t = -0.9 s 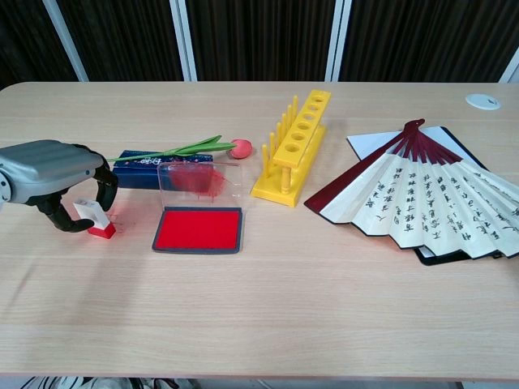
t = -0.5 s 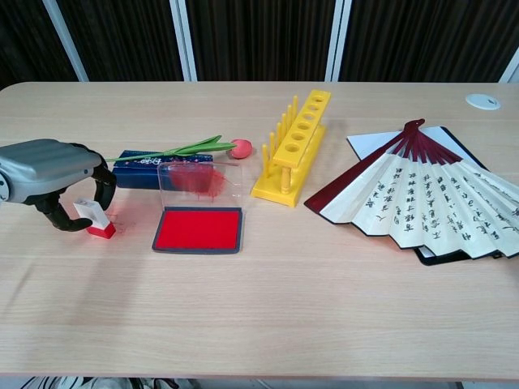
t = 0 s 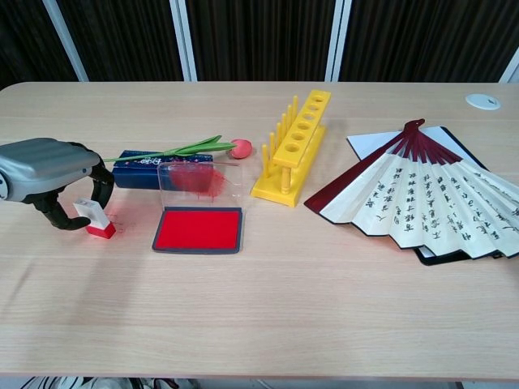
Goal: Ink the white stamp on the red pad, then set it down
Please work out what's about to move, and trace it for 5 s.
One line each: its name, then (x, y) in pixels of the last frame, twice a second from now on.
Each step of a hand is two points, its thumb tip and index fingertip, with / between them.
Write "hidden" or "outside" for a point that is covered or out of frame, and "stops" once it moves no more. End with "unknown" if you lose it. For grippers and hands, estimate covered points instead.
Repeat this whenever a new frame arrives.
white and red stamp: (95, 219) (95, 219) (93, 219) (101, 208) (124, 203) (159, 207) (180, 213) (182, 216) (183, 212) (180, 211) (176, 206)
five-fingered robot hand: (88, 220)/(97, 207) (90, 224)/(99, 211) (89, 220)/(96, 209) (98, 211)/(104, 198) (123, 207)/(128, 193) (159, 212)/(164, 195) (182, 217)/(186, 200) (184, 220)/(189, 202) (185, 216)/(190, 198) (182, 215)/(187, 198) (178, 211)/(183, 193)

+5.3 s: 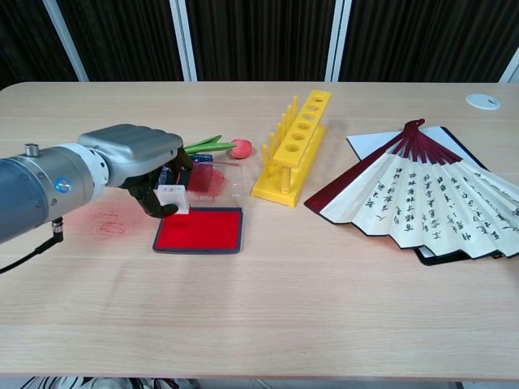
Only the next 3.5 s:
white and red stamp: (174, 203) (122, 196) (92, 210) (94, 215) stops
five-fingered robot hand: (176, 208)/(180, 190) (123, 201)/(127, 184) (91, 213)/(97, 198) (94, 218)/(99, 203) (94, 218)/(101, 204) (89, 218)/(100, 204) (83, 223)/(99, 198) (62, 217)/(102, 156)

